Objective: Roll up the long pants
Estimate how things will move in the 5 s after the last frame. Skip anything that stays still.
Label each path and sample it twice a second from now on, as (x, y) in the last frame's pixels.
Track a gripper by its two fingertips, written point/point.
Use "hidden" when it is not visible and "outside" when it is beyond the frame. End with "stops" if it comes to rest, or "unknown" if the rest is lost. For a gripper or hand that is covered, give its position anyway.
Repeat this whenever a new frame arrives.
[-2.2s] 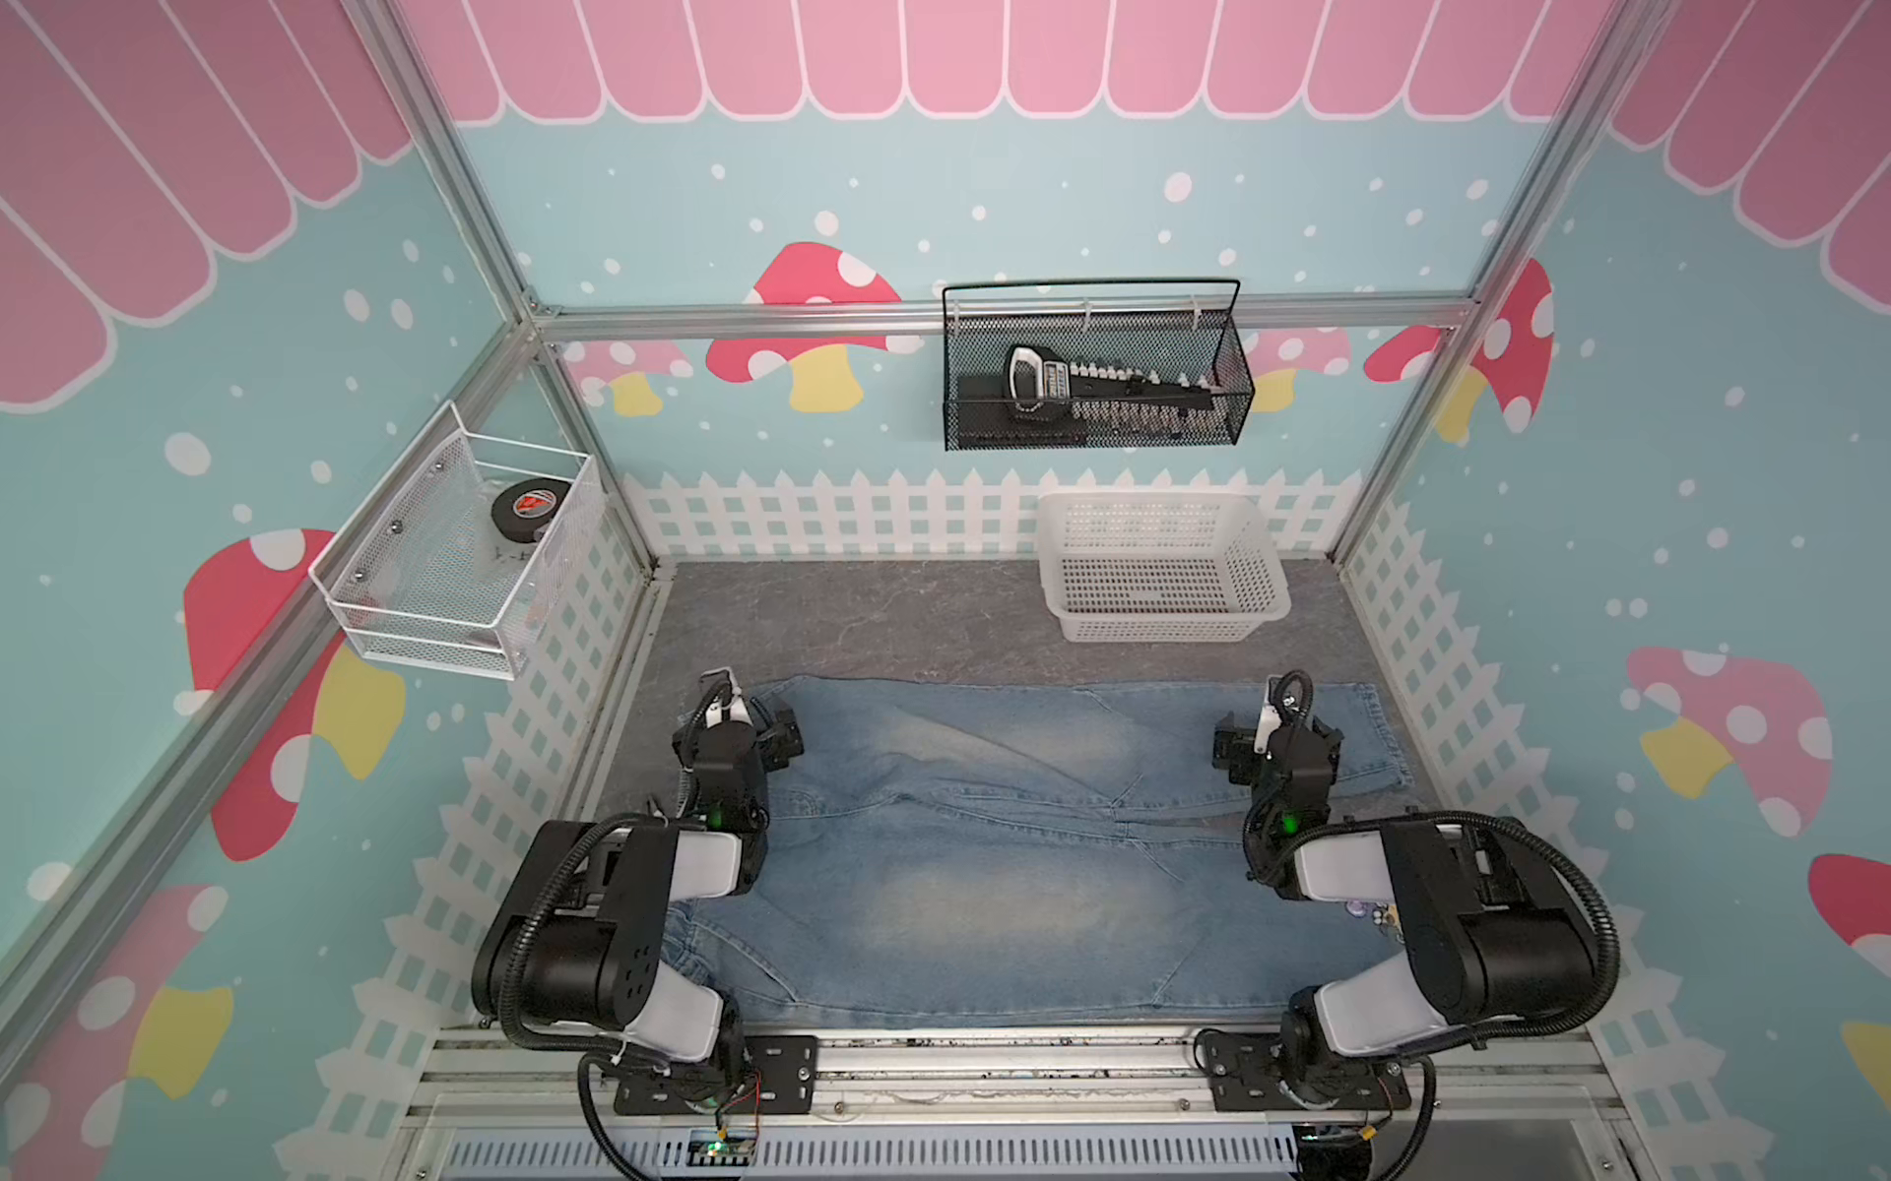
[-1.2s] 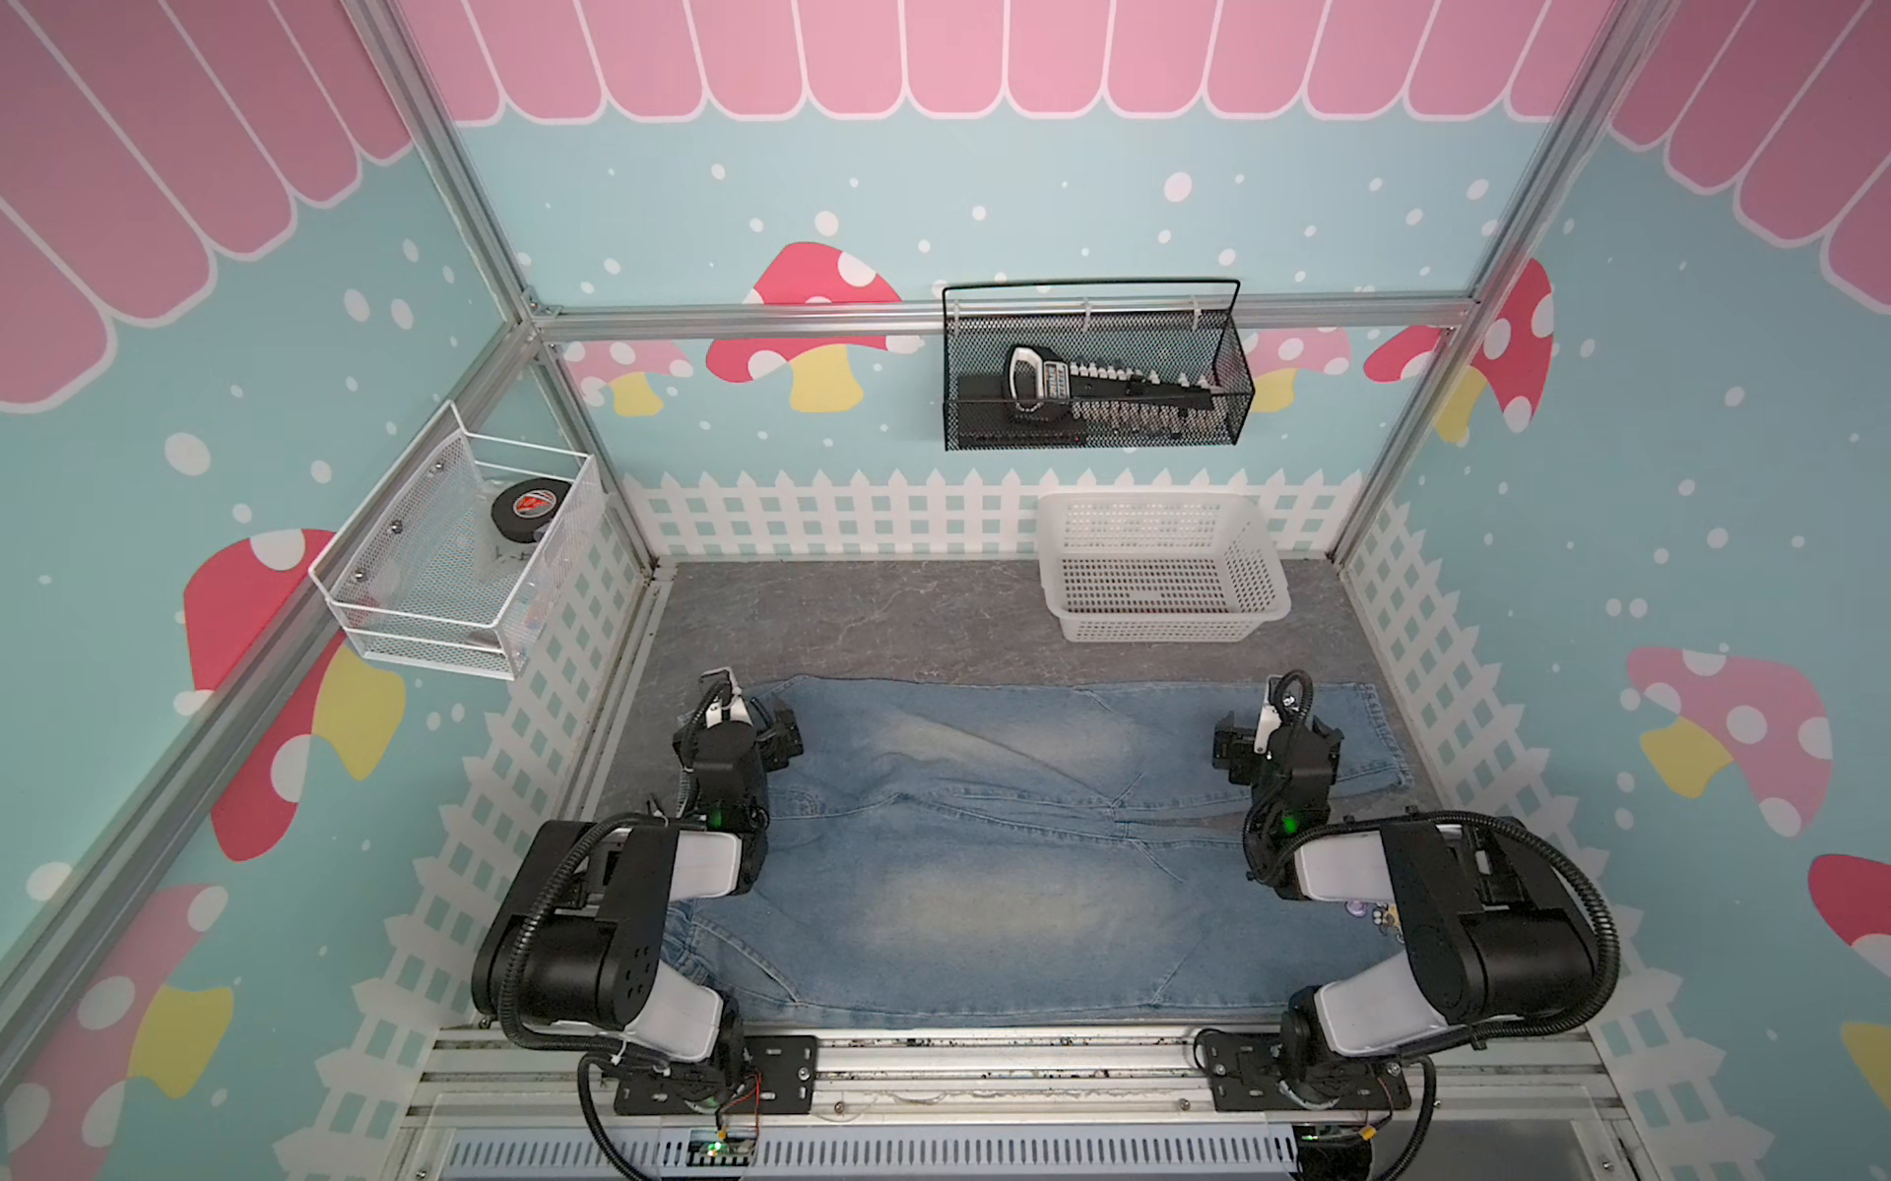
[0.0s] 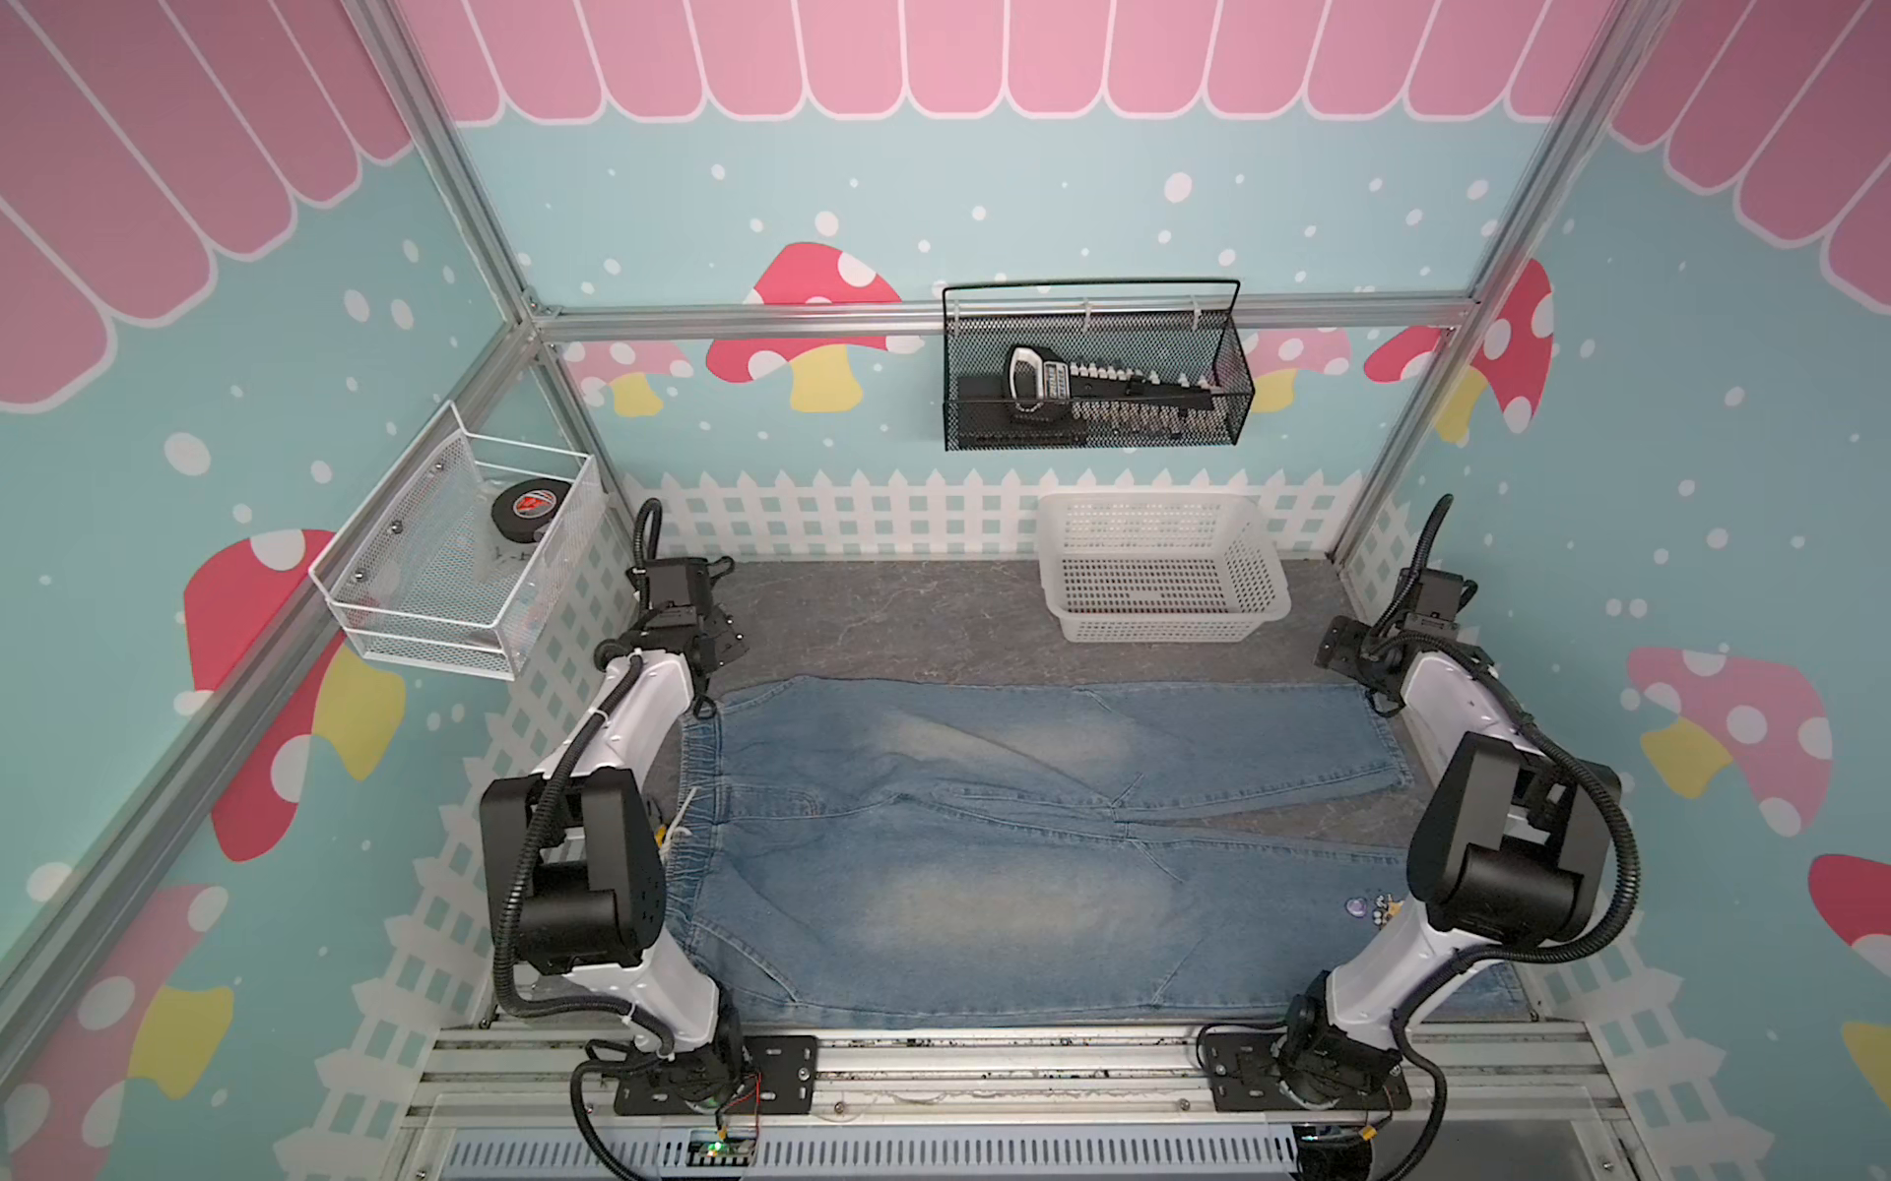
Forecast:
blue denim jeans: (1040, 853) (1040, 853) (1040, 853) (1044, 853) (1048, 853) (1049, 853) (1049, 852) (1049, 819) (1049, 781) stops
robot's left gripper: (669, 664)/(719, 636) (664, 703)/(708, 673) (679, 713)/(711, 690) (706, 695)/(706, 694) (717, 688)/(717, 688) (720, 687)/(721, 687) (726, 685)/(726, 685) (795, 602)/(796, 602) (801, 517)/(802, 517) (740, 521)/(740, 520) (757, 528)/(765, 520)
robot's right gripper: (1330, 643)/(1384, 674) (1308, 665)/(1357, 694) (1308, 663)/(1356, 693) (1328, 675)/(1374, 707) (1336, 683)/(1381, 709) (1340, 678)/(1379, 699) (1353, 693)/(1354, 693) (1386, 679)/(1387, 680) (1434, 672)/(1436, 673) (1446, 647)/(1448, 647) (1445, 649)/(1446, 650)

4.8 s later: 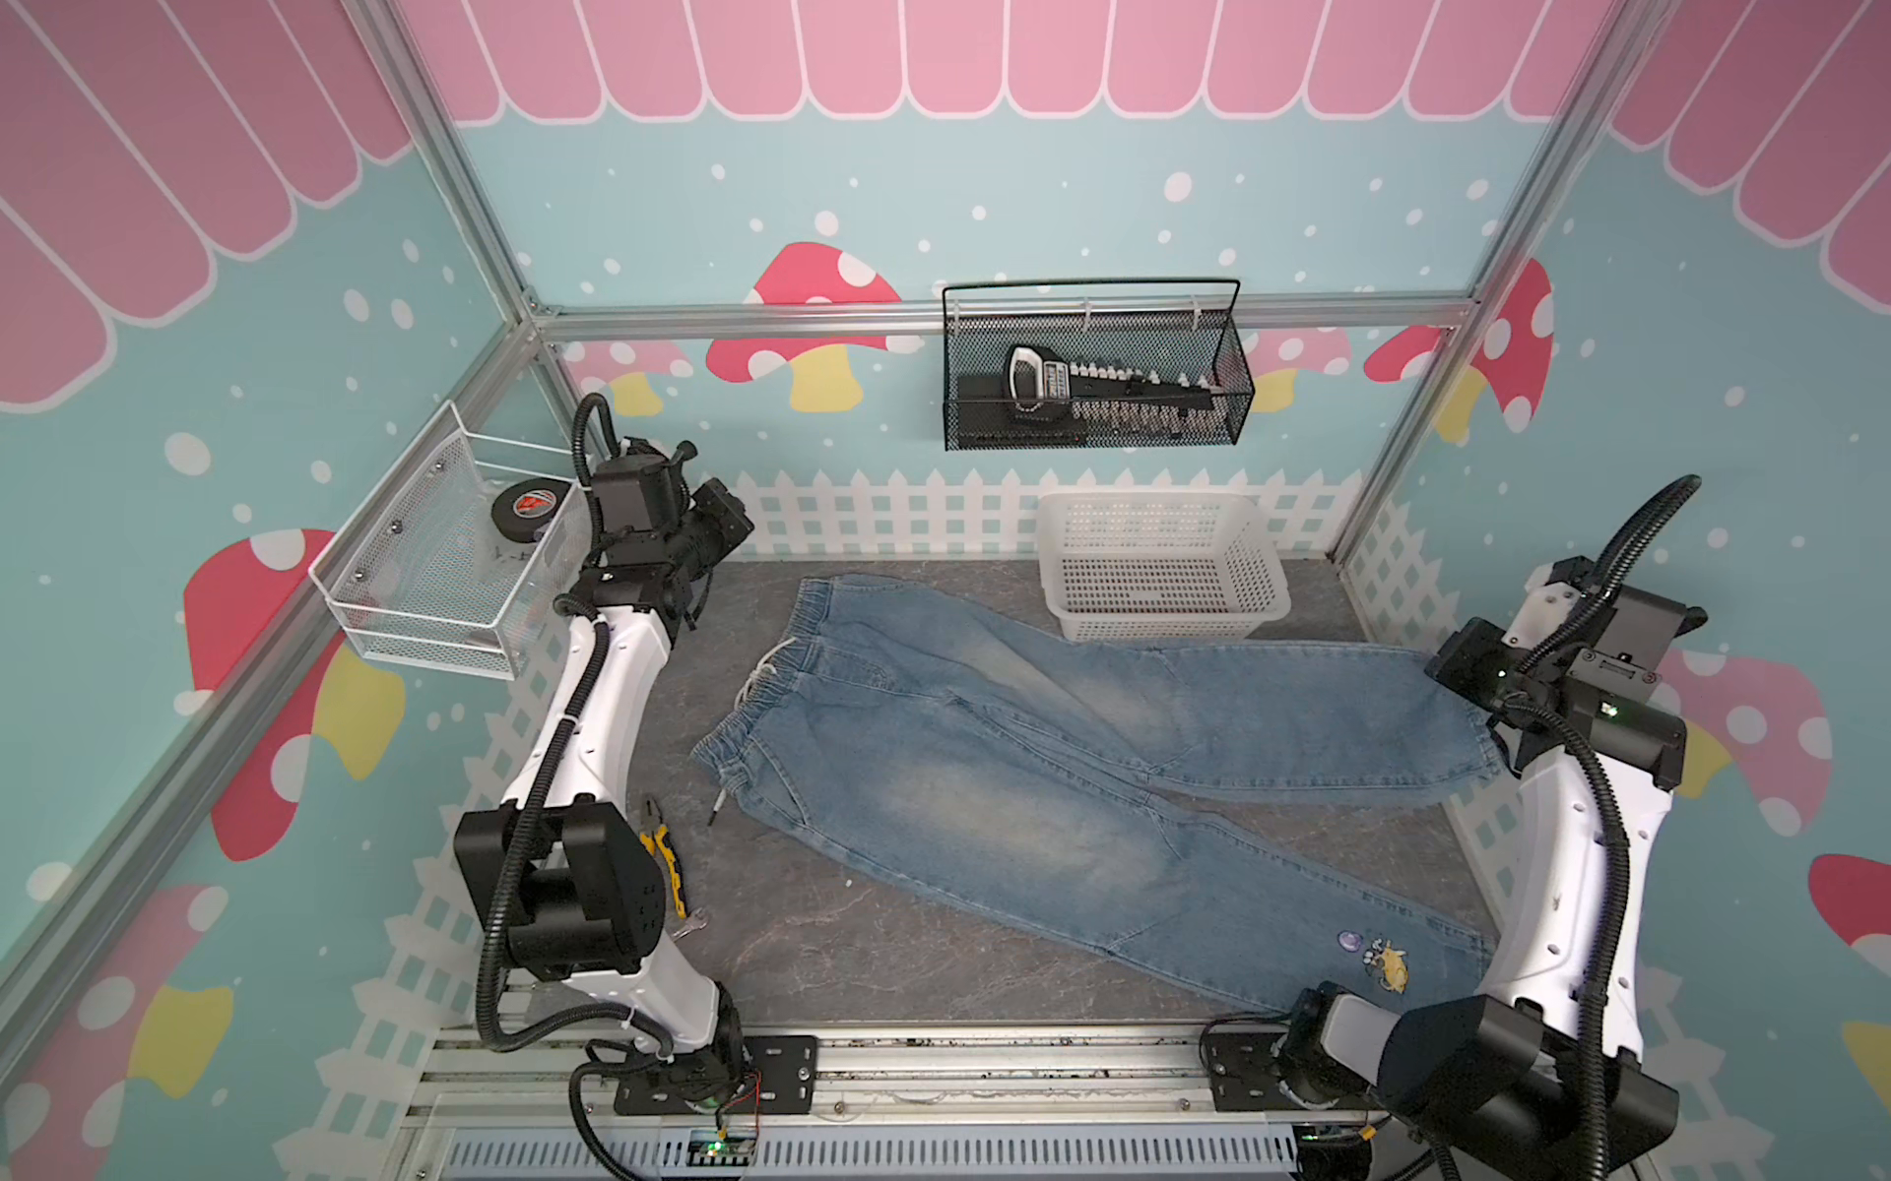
blue denim jeans: (1049, 777) (1051, 781) (1052, 782) (1052, 782) (1052, 781) (1047, 763) (1038, 732) (1034, 717) (1034, 706) (1052, 726) (1049, 723)
robot's left gripper: (738, 507)/(738, 507) (796, 577)/(819, 561) (786, 568)/(814, 550) (791, 585)/(817, 567) (817, 591)/(818, 591) (802, 513)/(802, 512) (773, 487)/(774, 487) (782, 434)/(782, 434) (758, 436)/(758, 436) (773, 494)/(773, 494) (756, 493)/(756, 493)
robot's right gripper: (1450, 646)/(1451, 647) (1429, 661)/(1430, 662) (1423, 656)/(1424, 657) (1422, 656)/(1423, 657) (1421, 656)/(1422, 657) (1431, 653)/(1433, 654) (1445, 657)/(1447, 658) (1508, 655)/(1509, 656) (1509, 655)/(1510, 656) (1465, 686)/(1466, 687) (1463, 667)/(1464, 669)

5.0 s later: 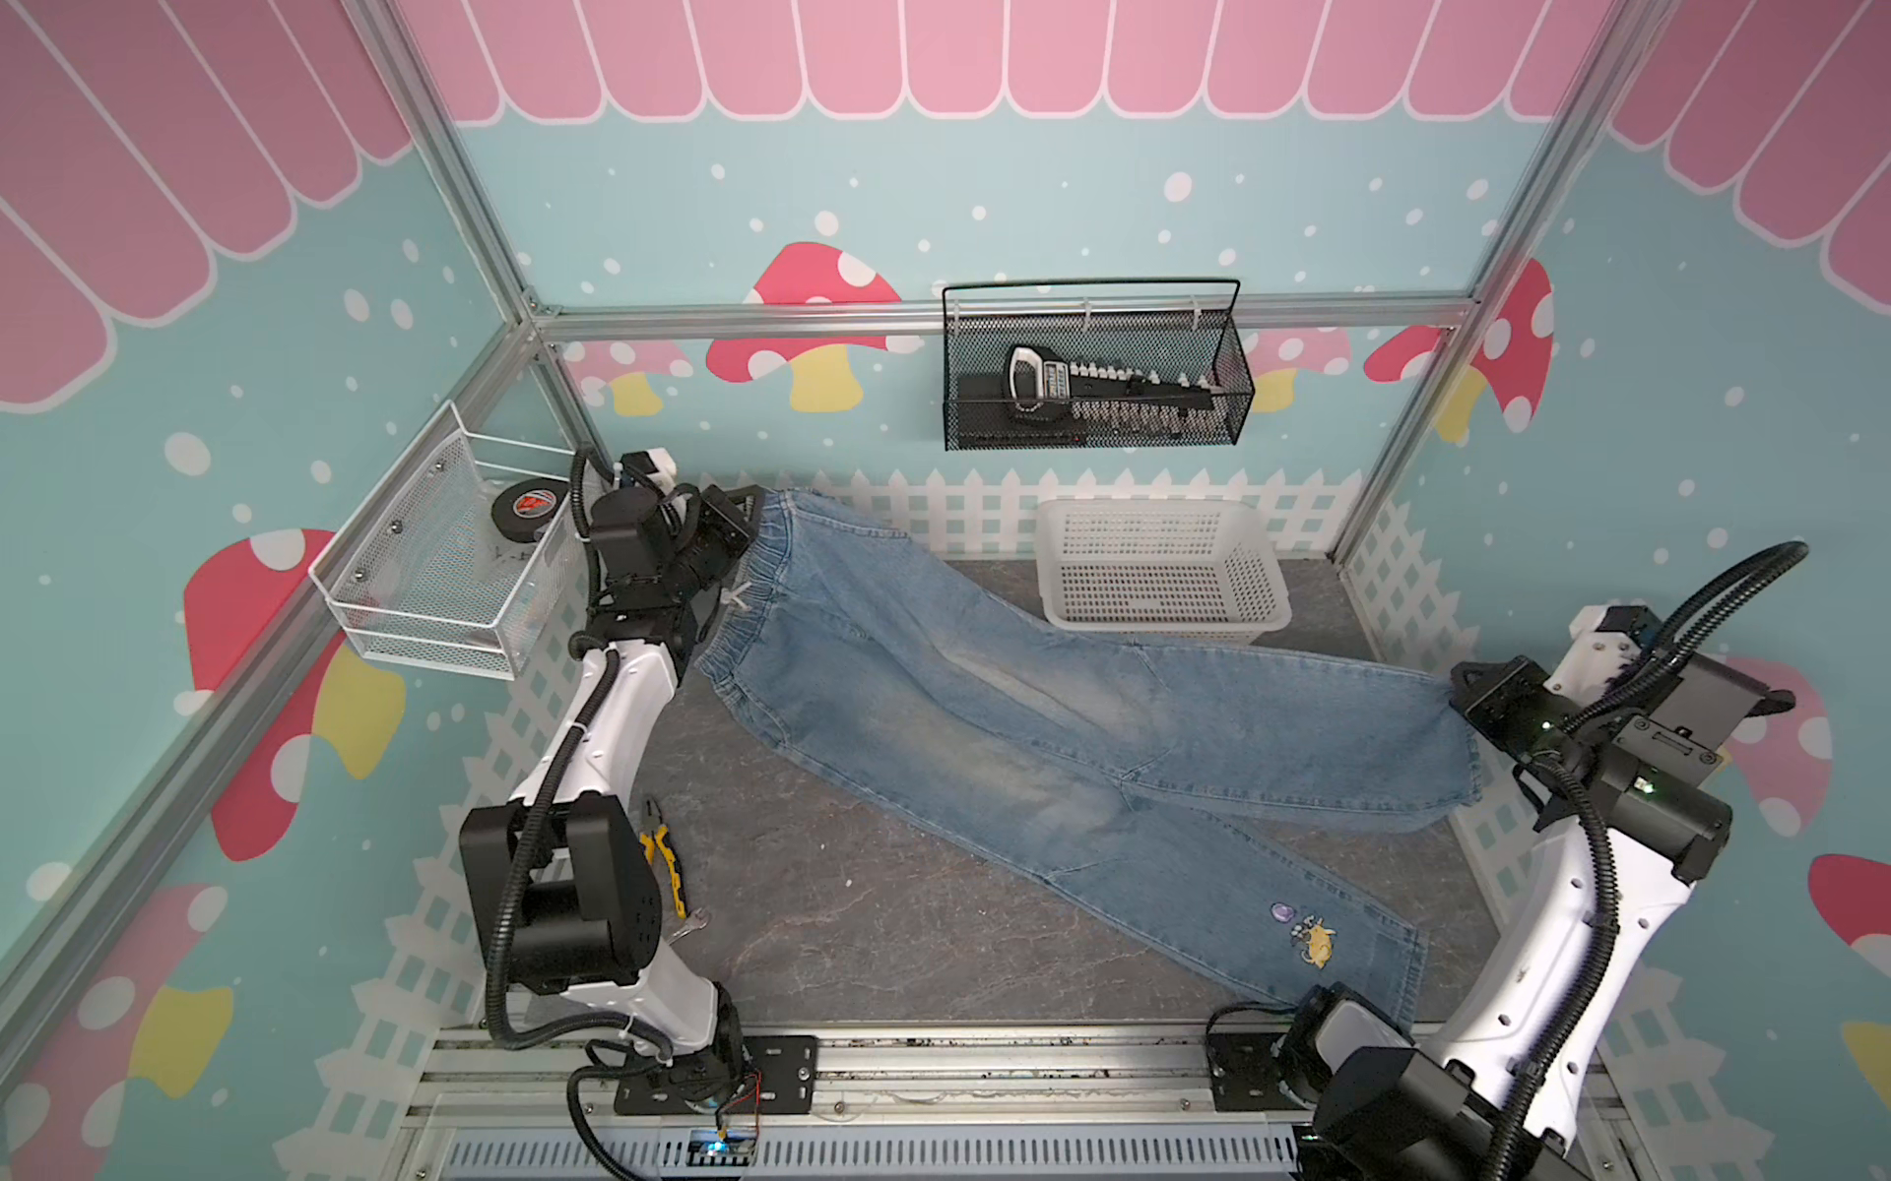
blue denim jeans: (1049, 723) (1025, 703) (1067, 670) (1084, 691) (1077, 706) (1070, 720) (1065, 718) (1041, 717) (1018, 723) (1027, 739) (1050, 761)
robot's left gripper: (756, 493)/(756, 493) (754, 432)/(754, 432) (807, 382)/(807, 382) (817, 448)/(817, 448) (764, 491)/(764, 491) (754, 493)/(754, 492) (751, 484)/(751, 484) (748, 485)/(748, 485) (741, 502)/(741, 502) (724, 547)/(720, 534) (761, 495)/(761, 482)
robot's right gripper: (1463, 667)/(1464, 669) (1487, 638)/(1488, 639) (1519, 632)/(1520, 633) (1483, 677)/(1484, 678) (1391, 753)/(1392, 754) (1358, 765)/(1359, 766) (1358, 756)/(1358, 757) (1335, 781)/(1336, 782) (1287, 859)/(1288, 860) (1294, 834)/(1318, 861) (1314, 786)/(1332, 813)

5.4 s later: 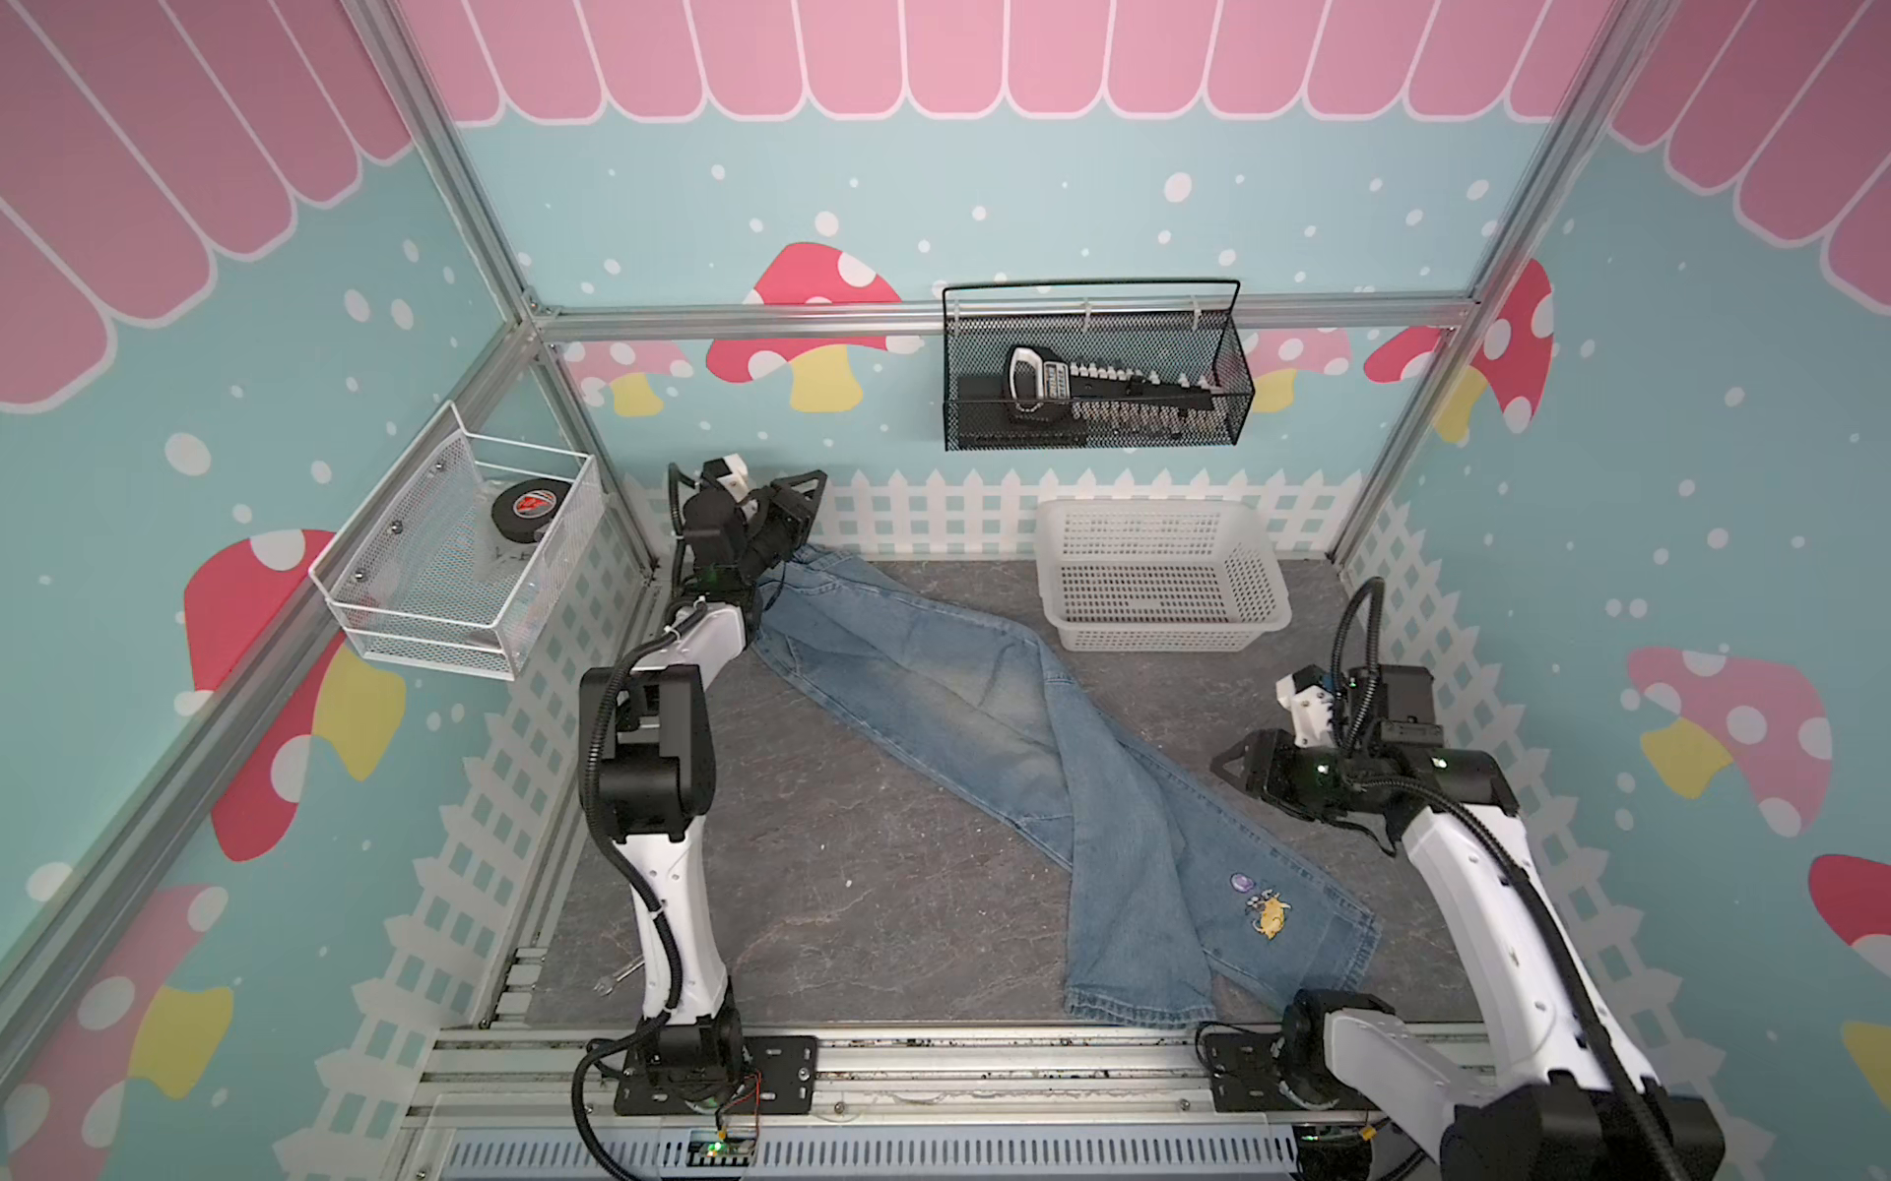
blue denim jeans: (1070, 779) (1070, 779) (1070, 779) (1070, 779) (1070, 782) (1062, 784) (1058, 785) (1043, 771) (1012, 739) stops
robot's left gripper: (817, 490)/(823, 475) (859, 538)/(873, 525) (810, 619)/(825, 603) (794, 624)/(809, 608) (778, 625)/(791, 609) (768, 628)/(781, 611) (781, 608)/(787, 598) (803, 631)/(805, 628) (788, 707)/(789, 705) (785, 735)/(787, 733) (769, 739)/(770, 738)
robot's right gripper: (1213, 762)/(1239, 780) (1120, 676)/(1154, 684) (1042, 664)/(1079, 661) (1021, 673)/(1045, 668) (1028, 708)/(1028, 708) (990, 817)/(1019, 805) (1165, 831)/(1165, 831) (1160, 825)/(1160, 825) (1124, 722)/(1125, 722) (1225, 722)/(1255, 726) (1249, 789)/(1287, 800)

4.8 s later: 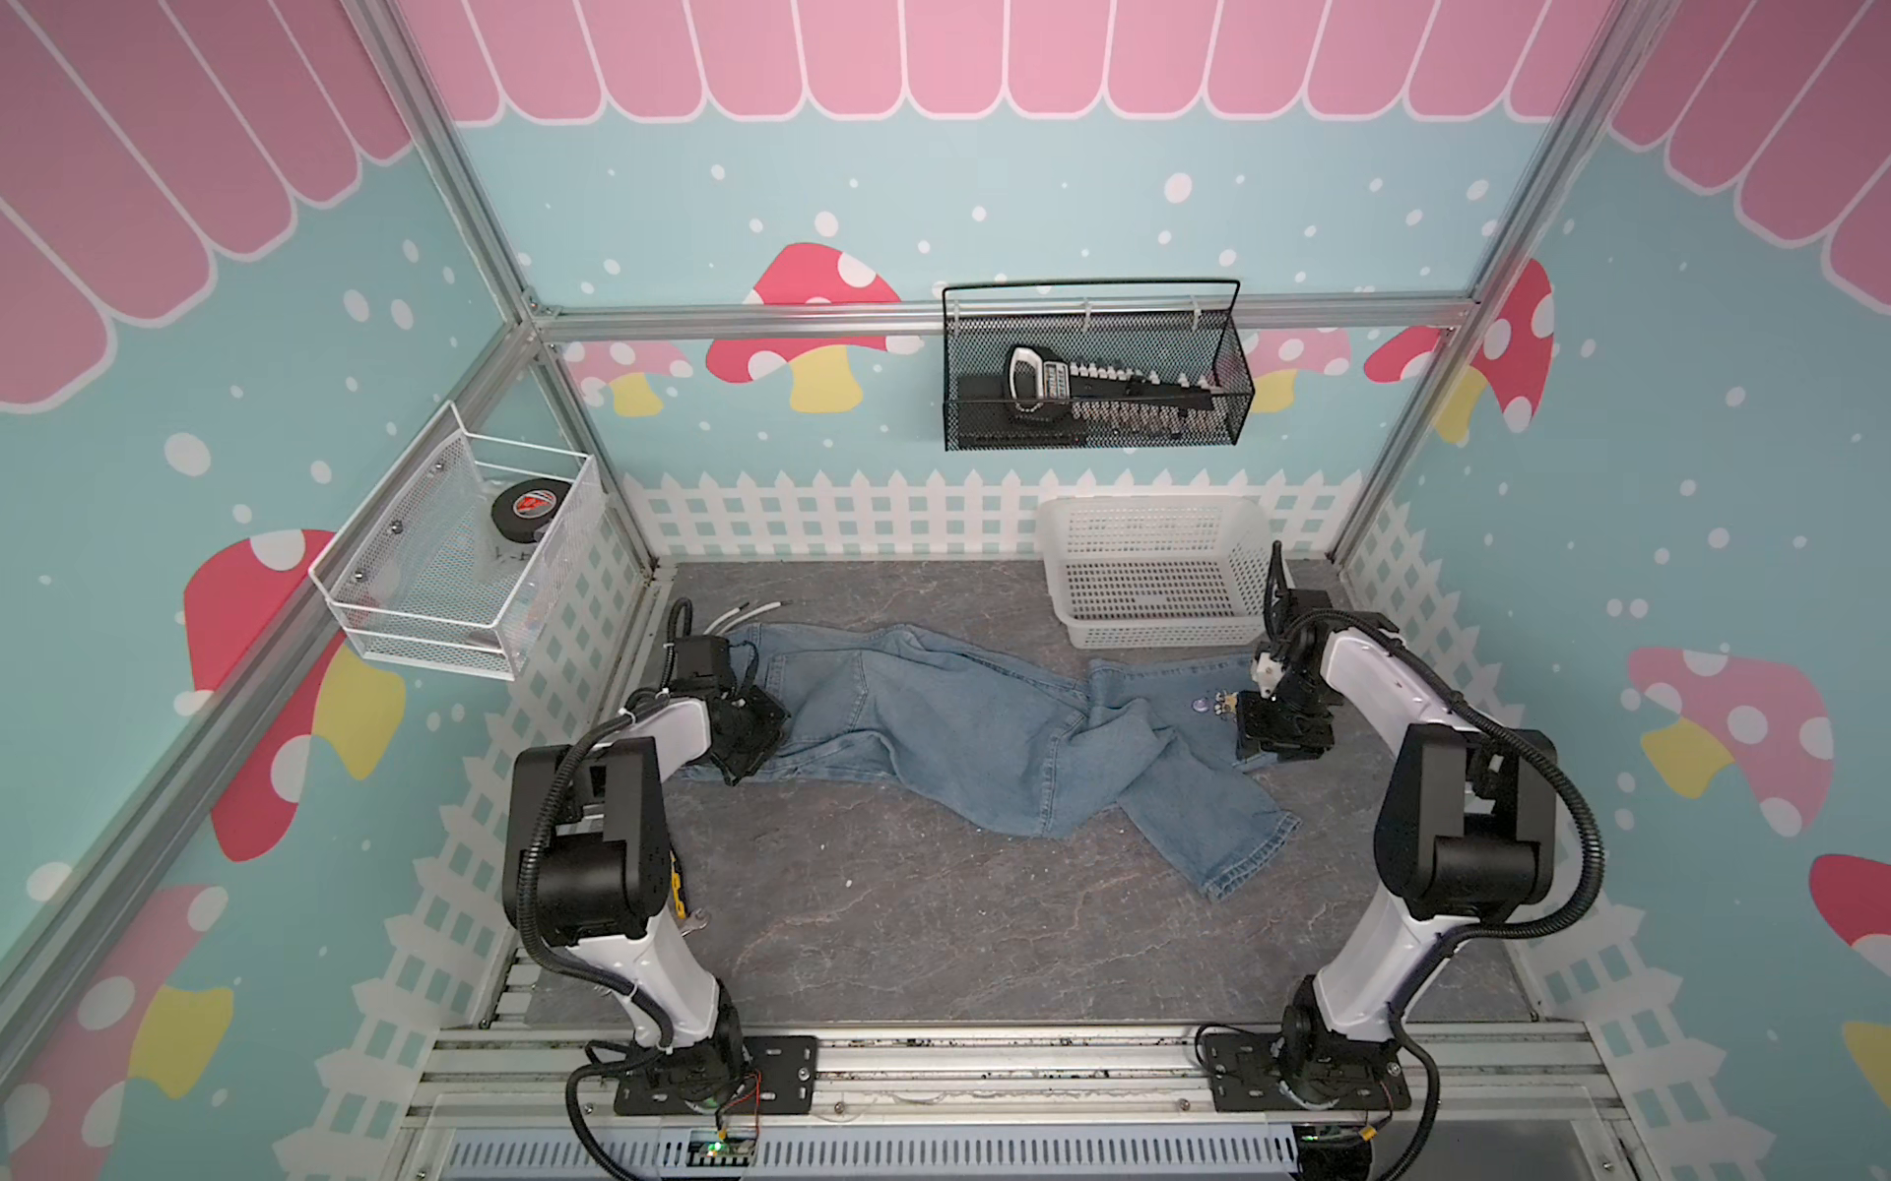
robot's left gripper: (784, 736)/(785, 735) (755, 748)/(756, 747) (739, 761)/(740, 760) (723, 770)/(724, 769) (740, 738)/(741, 736) (759, 737)/(761, 735) (750, 740)/(752, 736) (725, 724)/(727, 719) (743, 706)/(745, 701) stops
robot's right gripper: (1240, 755)/(1275, 763) (1258, 800)/(1259, 801) (1316, 632)/(1316, 632) (1300, 656)/(1324, 663) (1307, 683)/(1332, 693) (1287, 716)/(1308, 724) (1293, 825)/(1320, 837) (1311, 750)/(1342, 767) (1309, 822)/(1345, 842) (1289, 816)/(1318, 836) (1303, 802)/(1303, 802)

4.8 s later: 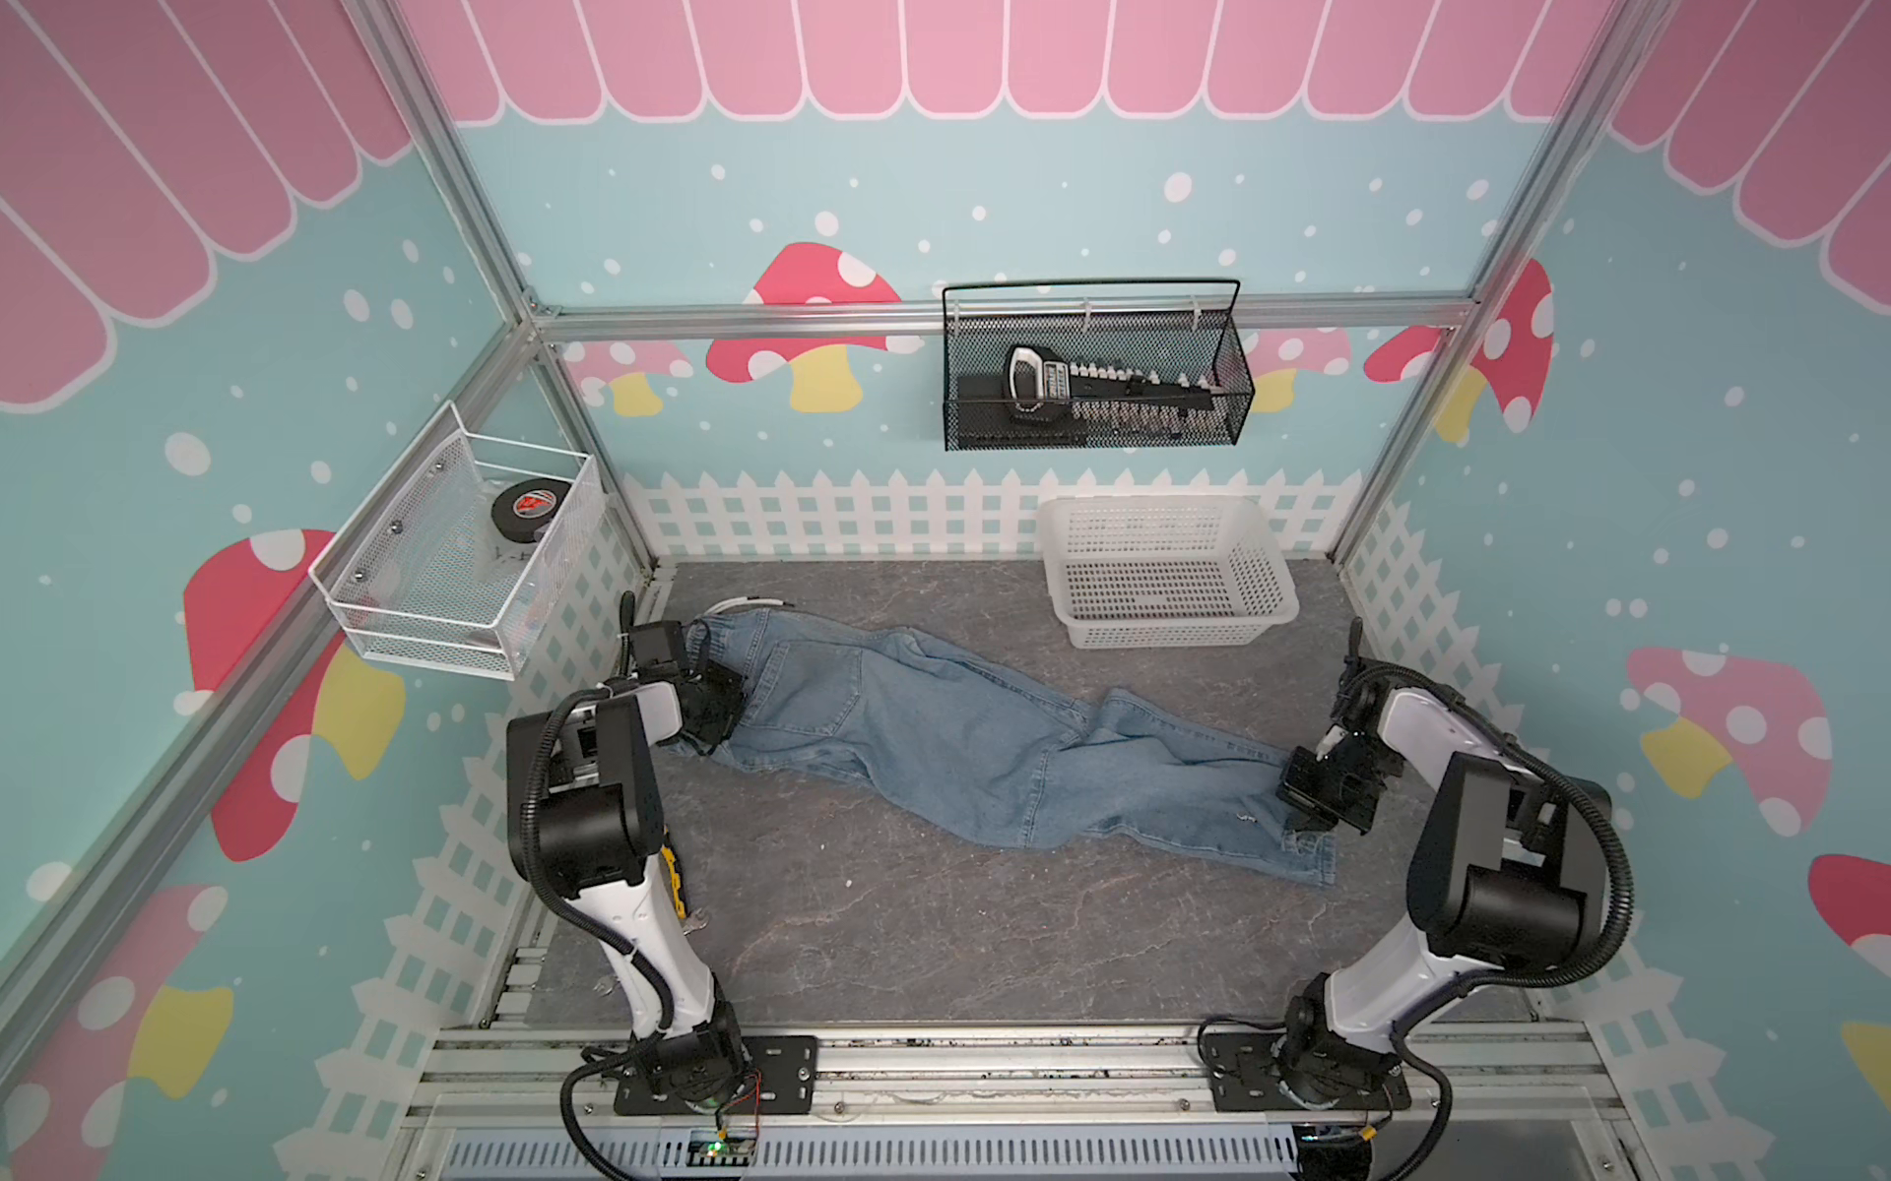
blue denim jeans: (990, 744) (1008, 746) (1013, 749) (1013, 750) (1021, 741) (1060, 702) (1095, 720) (1080, 721) (1060, 727) (1043, 735) (1043, 735)
robot's left gripper: (749, 699)/(751, 694) (747, 699)/(749, 695) (747, 699)/(749, 695) (748, 699)/(751, 693) (750, 699)/(753, 693) (798, 699)/(801, 693) (918, 705)/(922, 700) (910, 669)/(915, 664) (826, 650)/(832, 642) (849, 669)/(855, 661) (958, 658)/(965, 652)
robot's right gripper: (1288, 827)/(1288, 827) (1383, 732)/(1383, 732) (1367, 790)/(1408, 816) (1333, 815)/(1368, 841) (1320, 820)/(1322, 821) (1424, 647)/(1426, 648) (1312, 589)/(1313, 590) (1054, 579)/(1055, 579) (967, 631)/(968, 631) (914, 623)/(941, 631) (1150, 708)/(1176, 715)

